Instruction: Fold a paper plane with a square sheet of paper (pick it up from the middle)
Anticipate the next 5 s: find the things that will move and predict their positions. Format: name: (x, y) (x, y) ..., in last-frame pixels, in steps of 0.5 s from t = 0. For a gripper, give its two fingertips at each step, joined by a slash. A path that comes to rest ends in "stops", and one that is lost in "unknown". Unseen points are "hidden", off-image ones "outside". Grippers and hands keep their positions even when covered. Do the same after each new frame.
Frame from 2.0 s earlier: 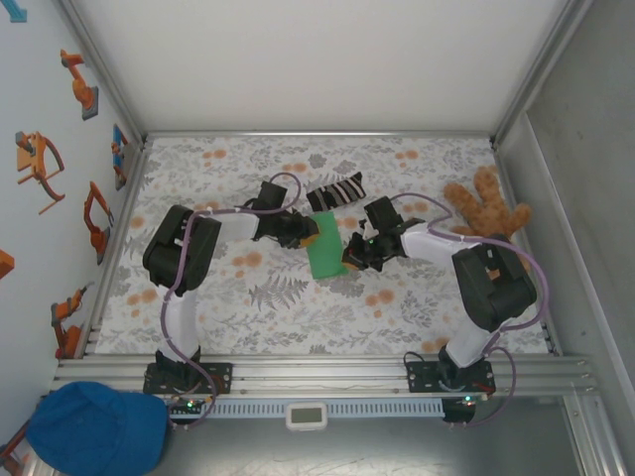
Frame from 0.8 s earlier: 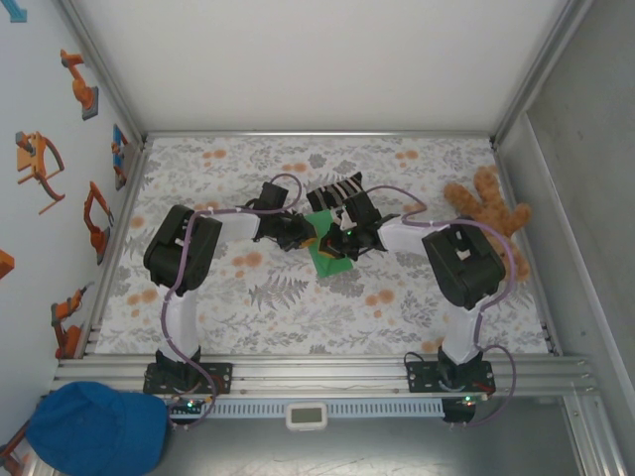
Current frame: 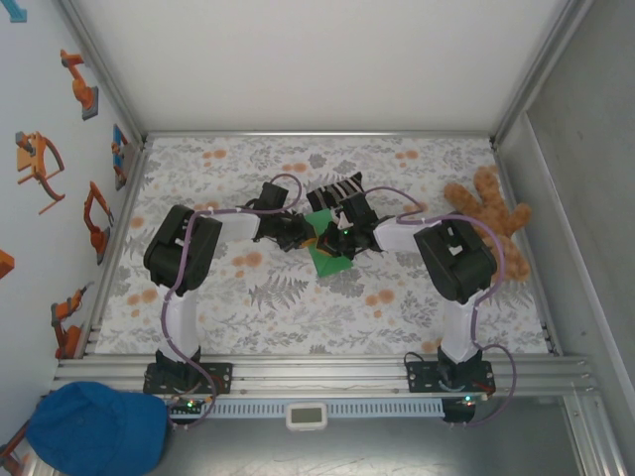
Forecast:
robot's left gripper: (315, 242)/(317, 240) (315, 242)/(317, 240) (315, 242)/(317, 240) (315, 242)/(317, 240) (314, 241)/(316, 240) (298, 224)/(301, 222) (291, 238)/(294, 236) (295, 239)/(298, 237) (301, 244)/(304, 242) (312, 246)/(312, 246) (312, 248)/(312, 248)

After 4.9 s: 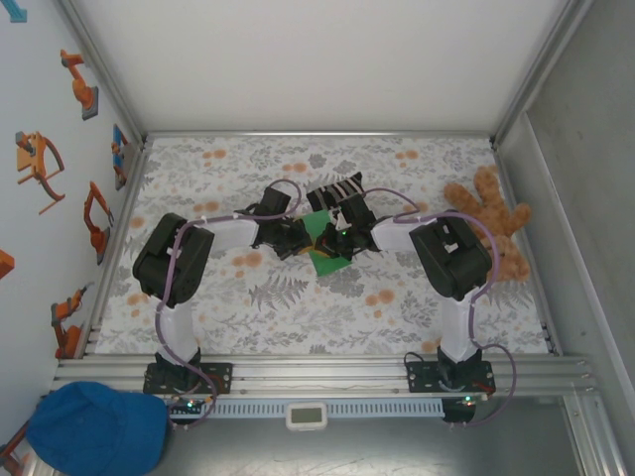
robot's left gripper: (312, 248)/(312, 248) (311, 250)/(311, 250) (311, 243)/(311, 243) (312, 246)/(312, 246) (311, 248)/(311, 248) (310, 249)/(310, 249) (310, 249)/(310, 249) (308, 245)/(310, 244) (326, 259)/(327, 259) (328, 266)/(328, 266) (325, 271)/(325, 271)
robot's right gripper: (314, 251)/(314, 251) (314, 251)/(314, 251) (314, 251)/(314, 251) (314, 251)/(314, 251) (314, 251)/(314, 251) (319, 249)/(319, 249) (327, 249)/(327, 249) stops

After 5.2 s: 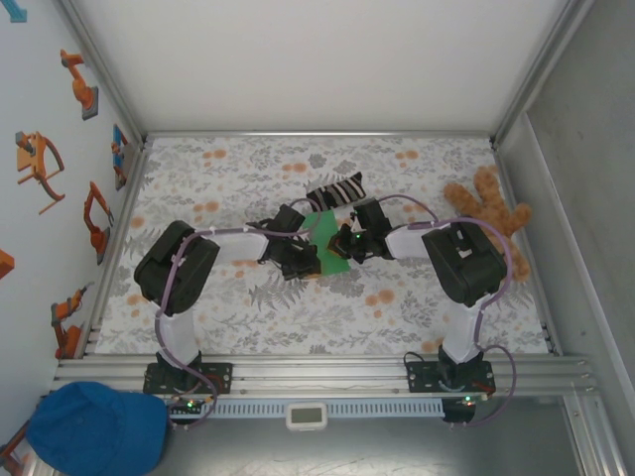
robot's left gripper: (320, 277)/(320, 277) (316, 268)/(316, 268) (322, 267)/(322, 267) (320, 267)/(320, 267) (320, 267)/(320, 267) (320, 267)/(320, 267) (320, 268)/(320, 268) (320, 268)/(320, 268) (317, 252)/(326, 248) (317, 247)/(322, 244) (315, 252)/(320, 249)
robot's right gripper: (329, 249)/(329, 249) (329, 249)/(329, 249) (329, 249)/(329, 249) (331, 247)/(331, 247) (321, 250)/(321, 250) (322, 257)/(322, 257) (326, 255)/(326, 255) (350, 232)/(350, 232) (347, 232)/(357, 241) (334, 240)/(343, 248) (334, 244)/(342, 251)

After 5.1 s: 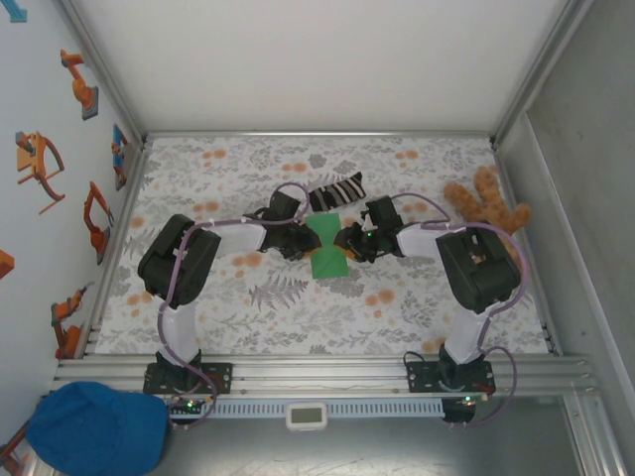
green sheet of paper: (326, 246) (326, 246) (325, 246) (325, 246) (327, 240) (322, 213) (320, 202) (319, 197) (319, 192) (302, 214) (285, 235)
robot's left gripper: (315, 251)/(320, 249) (315, 252)/(319, 249) (315, 252)/(319, 249) (315, 252)/(319, 249) (300, 246)/(316, 235) (293, 235)/(312, 221) (315, 214)/(322, 202) (313, 214)/(318, 208) (314, 214)/(314, 213) (295, 232)/(296, 232) (264, 244)/(265, 245)
robot's right gripper: (334, 245)/(342, 252) (332, 244)/(339, 250) (329, 242)/(335, 247) (329, 246)/(331, 248) (329, 242)/(329, 242) (327, 208)/(327, 208) (323, 193)/(323, 193) (325, 192)/(325, 192) (325, 194)/(326, 197) (360, 198)/(373, 208) (378, 210)/(394, 220)

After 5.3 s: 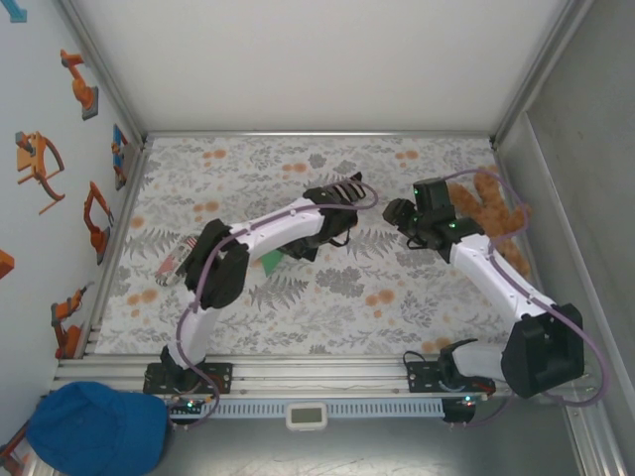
green sheet of paper: (275, 248) (281, 254) (287, 260) (304, 258) (324, 254) (333, 254) stops
robot's left gripper: (281, 249)/(284, 250) (302, 262)/(321, 267) (255, 262)/(284, 248) (240, 269)/(266, 250) (251, 267)/(277, 250) (288, 270)/(310, 256) (301, 273)/(314, 265) (308, 276)/(318, 270) (318, 277)/(326, 272) (320, 267)/(327, 262) (321, 263)/(324, 260)
robot's right gripper: (390, 213)/(405, 225) (388, 220)/(403, 231) (310, 234)/(319, 235) (283, 250)/(292, 250) (313, 246)/(321, 248) (339, 233)/(346, 236) (338, 246)/(344, 248) stops

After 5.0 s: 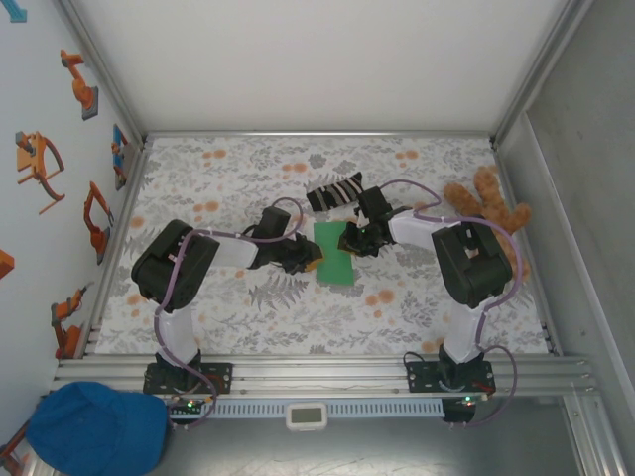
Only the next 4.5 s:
green sheet of paper: (333, 253) (335, 253) (332, 251) (328, 250) (328, 249) (328, 248) (326, 250) (323, 251) stops
robot's left gripper: (321, 263)/(325, 260) (323, 262)/(323, 262) (320, 260)/(320, 260) (317, 258)/(317, 258) (317, 257)/(317, 257) (317, 257)/(317, 257) (313, 262)/(319, 255) (299, 235)/(308, 226) (315, 245)/(319, 242) (314, 250)/(314, 250)
robot's right gripper: (340, 249)/(345, 251) (345, 238)/(357, 242) (348, 238)/(372, 236) (333, 274)/(347, 261) (317, 284)/(327, 269) (321, 272)/(324, 267) (322, 270)/(323, 270) (318, 276)/(318, 276) (315, 278)/(315, 278) (321, 270)/(321, 270)

